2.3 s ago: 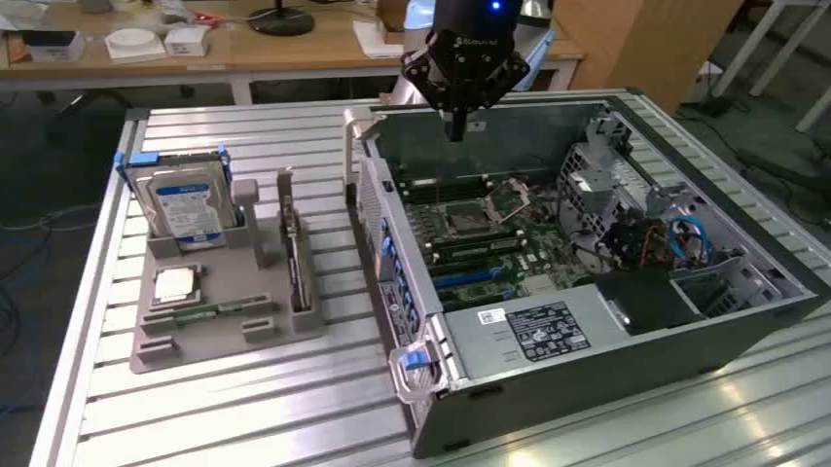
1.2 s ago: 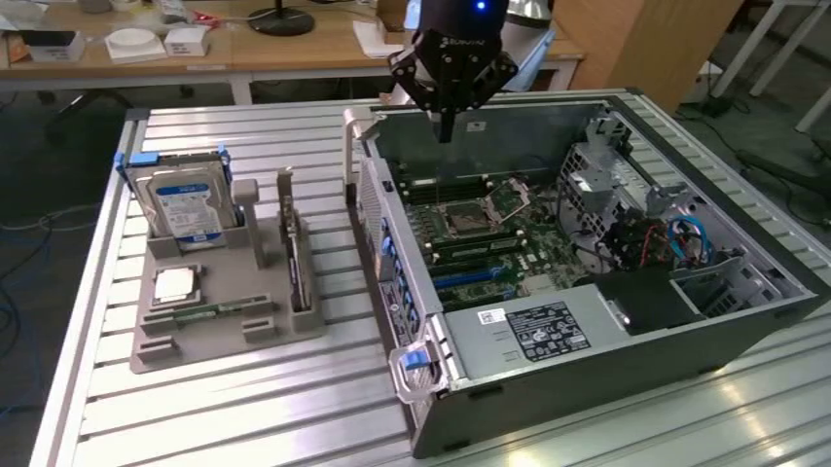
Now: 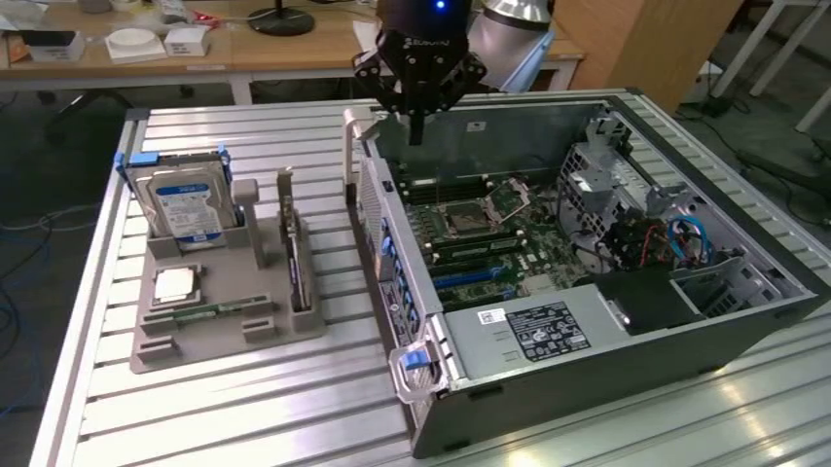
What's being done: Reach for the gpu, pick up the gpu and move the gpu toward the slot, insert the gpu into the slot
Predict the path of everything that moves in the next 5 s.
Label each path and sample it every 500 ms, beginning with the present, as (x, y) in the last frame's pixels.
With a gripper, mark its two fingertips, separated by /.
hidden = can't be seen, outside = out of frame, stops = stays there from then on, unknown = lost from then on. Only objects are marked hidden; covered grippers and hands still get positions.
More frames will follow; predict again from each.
gripper: (410, 142)/(410, 142) (400, 143)/(400, 143) (389, 144)/(389, 144) (377, 145)/(377, 146) (365, 147)/(364, 147) (352, 148)/(352, 148) (338, 149)/(338, 149) (323, 151)/(323, 151) (308, 153)/(307, 153) (291, 154)/(291, 154) (276, 156)/(276, 156)

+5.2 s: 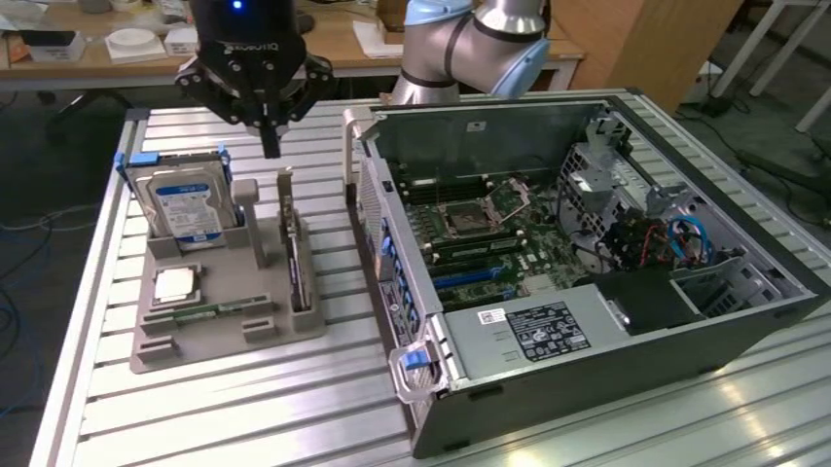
gripper: (271, 156)/(271, 156) (266, 157)/(266, 157) (266, 157)/(265, 157) (276, 156)/(255, 158) (287, 154)/(243, 157) (295, 152)/(234, 155) (295, 151)/(232, 157) (296, 155)/(233, 163) (296, 162)/(235, 170) (297, 169)/(237, 177) (298, 177)/(238, 185)

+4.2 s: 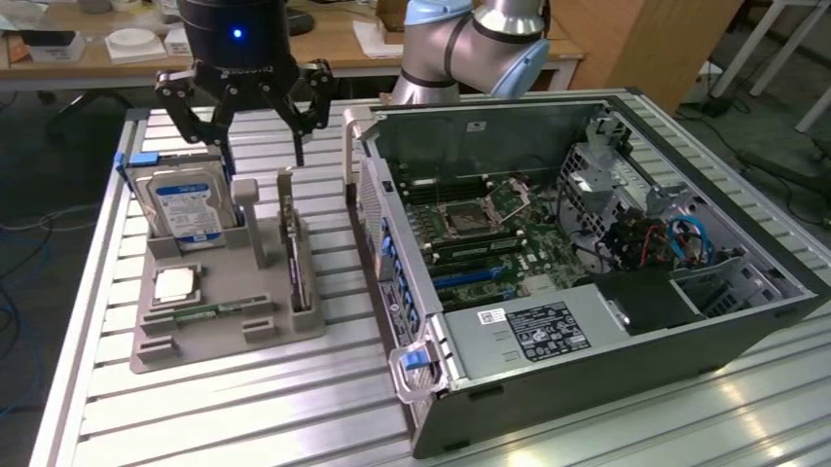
gripper: (297, 165)/(235, 173) (298, 172)/(237, 180) (298, 179)/(239, 188) (301, 184)/(242, 193) (304, 189)/(246, 197) (306, 194)/(249, 202) (311, 198)/(254, 206) (313, 202)/(257, 210) (315, 206)/(259, 215) (315, 212)/(260, 220) (316, 217)/(261, 226)

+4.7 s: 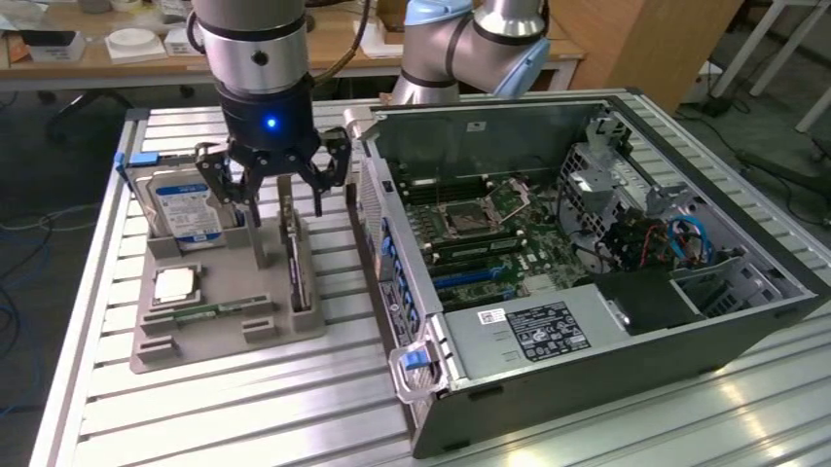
gripper: (315, 214)/(260, 223) (316, 219)/(262, 228) (317, 223)/(263, 231) (317, 229)/(264, 237) (318, 234)/(265, 242) (318, 240)/(266, 248) (318, 245)/(266, 253) (318, 250)/(268, 258) stops

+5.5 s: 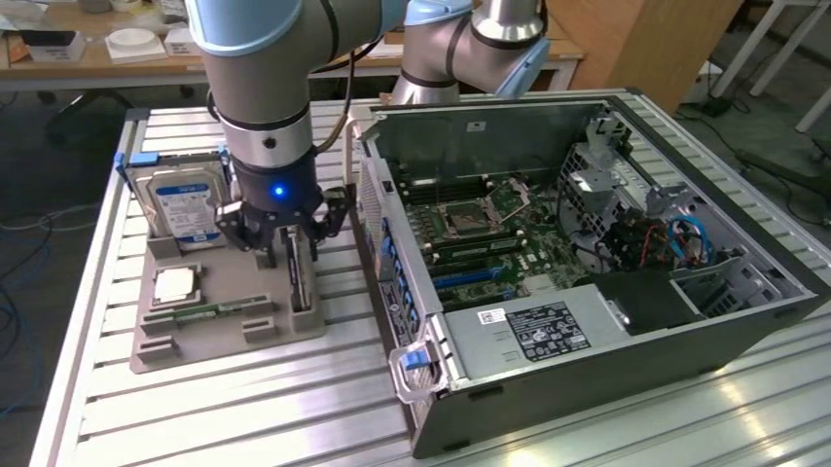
gripper: (316, 257)/(272, 264) (311, 258)/(278, 264) (308, 259)/(281, 264) (308, 259)/(281, 264) (301, 261)/(288, 263) (301, 261)/(288, 263) (301, 261)/(288, 263) (301, 261)/(288, 263) (301, 258)/(288, 260) (300, 254)/(287, 256) (300, 250)/(286, 252)

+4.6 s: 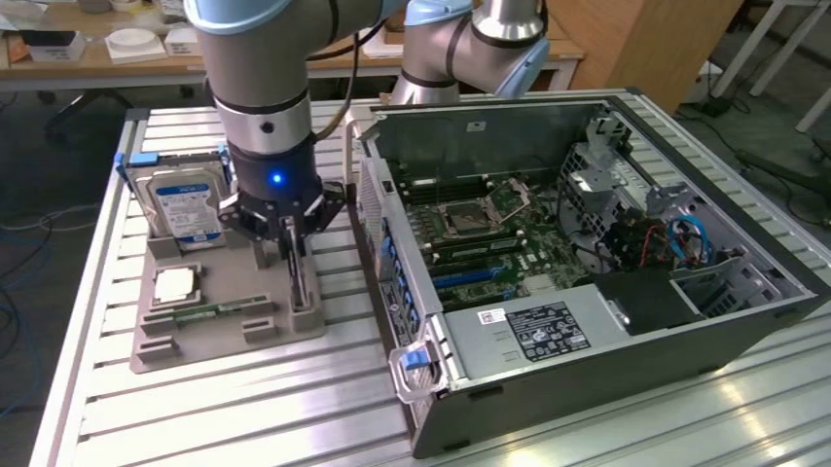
graphics card: (293, 252) (293, 246) (292, 241) (291, 237) (290, 232) (289, 227) (288, 222) (288, 215) (287, 209) (286, 202) (285, 195)
gripper: (300, 253)/(287, 255) (300, 249)/(286, 251) (299, 243)/(285, 245) (298, 238)/(284, 241) (298, 234)/(283, 236) (297, 228)/(282, 231) (296, 223)/(281, 225) (295, 217)/(280, 219) (294, 211)/(279, 213) (293, 204)/(278, 206) (293, 197)/(277, 199)

